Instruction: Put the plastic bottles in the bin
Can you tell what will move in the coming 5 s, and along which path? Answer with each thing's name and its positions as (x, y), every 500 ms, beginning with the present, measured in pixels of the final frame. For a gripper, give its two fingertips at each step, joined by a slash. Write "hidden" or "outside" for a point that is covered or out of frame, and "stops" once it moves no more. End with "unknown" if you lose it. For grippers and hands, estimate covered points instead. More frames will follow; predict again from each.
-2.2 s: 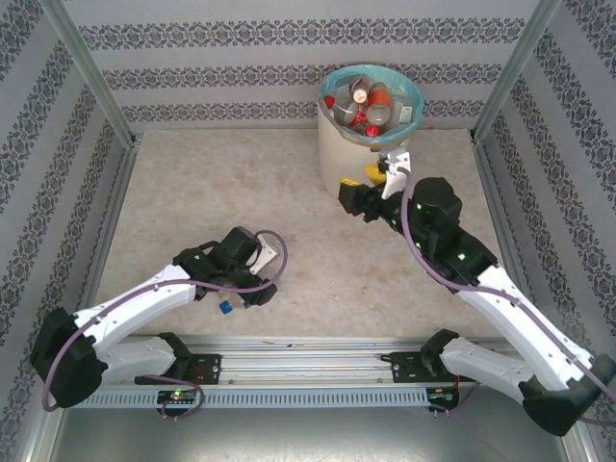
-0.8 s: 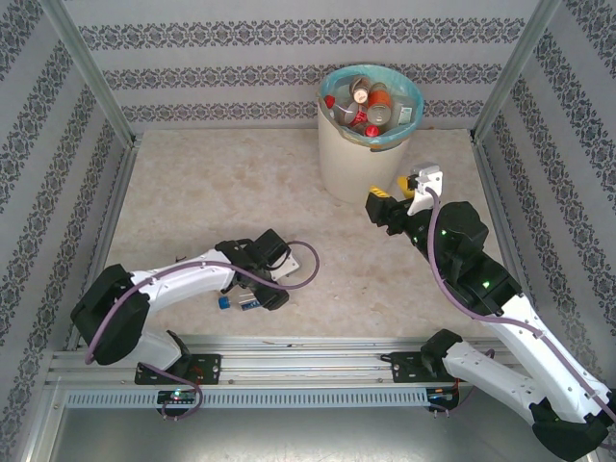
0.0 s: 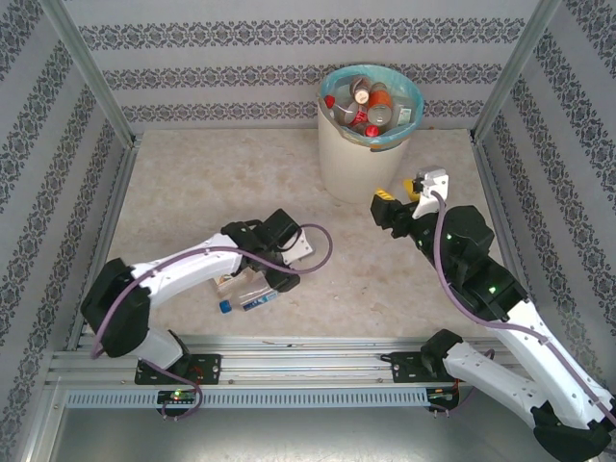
clear bottle with blue cap: (252, 294) (252, 294) (253, 294) (271, 275) (293, 250) (302, 242) (301, 242) (333, 200) (384, 112) (395, 108) (397, 107)
robot's left gripper: (281, 264)/(291, 281) (263, 267)/(276, 292) (262, 283)/(271, 303) (277, 264)/(285, 279) (297, 234)/(302, 253) (303, 239)/(305, 258) (305, 236)/(308, 262) (287, 211)/(303, 256) (271, 202)/(295, 242) (260, 204)/(287, 241) (252, 202)/(282, 237)
robot's right gripper: (376, 190)/(402, 183) (388, 197)/(414, 190) (386, 202)/(409, 197) (389, 206)/(412, 202) (319, 227)/(332, 203) (293, 258)/(295, 224) (294, 254)/(295, 234) (316, 209)/(326, 189) (383, 68)/(404, 62) (375, 64)/(393, 57) (370, 78)/(398, 69)

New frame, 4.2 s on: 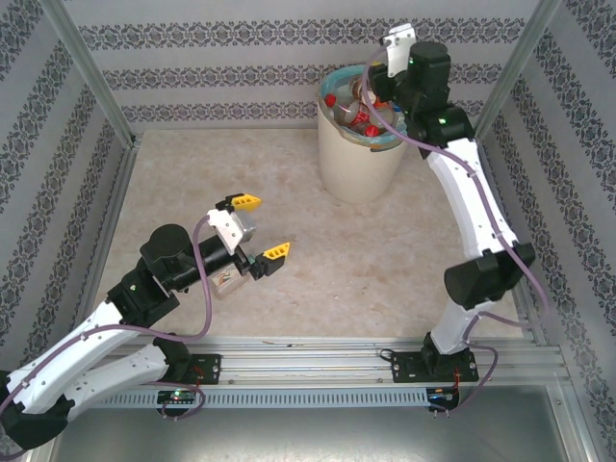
clear bottle with blue cap: (394, 109) (396, 108) (398, 107) (399, 106) hidden hidden hidden (408, 110) stops
clear bottle with white cap and green band: (238, 274) (238, 274) (238, 274) (238, 274) (238, 274) (238, 274) (238, 274) (238, 270) (242, 245) (245, 221) (251, 208)
robot's left gripper: (263, 203)/(289, 242) (257, 203)/(285, 240) (252, 201)/(282, 237) (252, 202)/(282, 236) (254, 203)/(284, 237) (228, 205)/(264, 230) (204, 247)/(239, 256) (218, 272)/(247, 278) (222, 279)/(247, 284) (234, 253)/(251, 258) (254, 218)/(267, 232)
robot's right gripper: (377, 65)/(396, 59) (378, 62)/(395, 56) (363, 77)/(394, 69) (386, 74)/(405, 73) (392, 104)/(407, 106) (383, 90)/(407, 95) (378, 116)/(402, 120) (381, 143)/(403, 147) (378, 148)/(399, 152) (352, 156)/(372, 157) (263, 201)/(278, 183)

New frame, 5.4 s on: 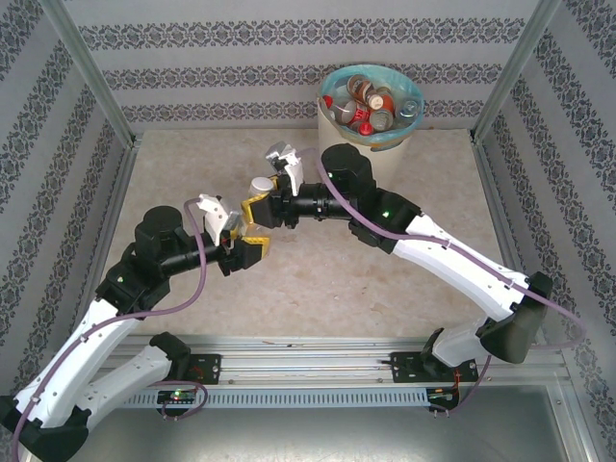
clear bottle with white cap and green band: (257, 211) (295, 149) (327, 121) (346, 106) (345, 112) hidden hidden hidden hidden hidden (350, 112)
brown bottle with cream cap: (365, 91) (365, 91) (365, 91) (365, 91) hidden (383, 88) (383, 88) (385, 86) (385, 85) (375, 87) (375, 85)
robot's left gripper: (258, 224)/(269, 240) (230, 203)/(260, 232) (228, 204)/(258, 231) (221, 206)/(253, 232) (225, 207)/(256, 232) stops
robot's right gripper: (243, 206)/(250, 195) (283, 135)/(293, 127) (344, 58)/(357, 53) (332, 70)/(353, 64) (346, 44)/(366, 40) (325, 101)/(341, 97) (321, 107)/(342, 100) (339, 95)/(358, 89) (345, 108)/(363, 105) (347, 92)/(373, 90) (420, 71)/(441, 75)

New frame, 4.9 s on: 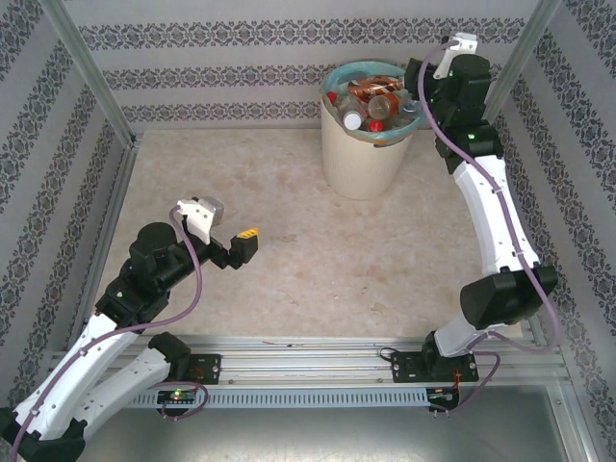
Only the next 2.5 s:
brown bottle with cream cap: (375, 87) (374, 80) (372, 73) stops
bottle with orange label: (385, 105) (383, 99) (381, 93) stops
robot's left gripper: (224, 207)/(257, 229) (224, 208)/(257, 229) (219, 204)/(254, 220) (172, 221)/(211, 219) (183, 234)/(217, 236) (174, 218)/(207, 216)
robot's right gripper: (417, 62)/(439, 66) (405, 105)/(424, 110) (426, 81)/(450, 87) (427, 211)/(458, 219) (412, 232)/(443, 236) (408, 212)/(441, 216)

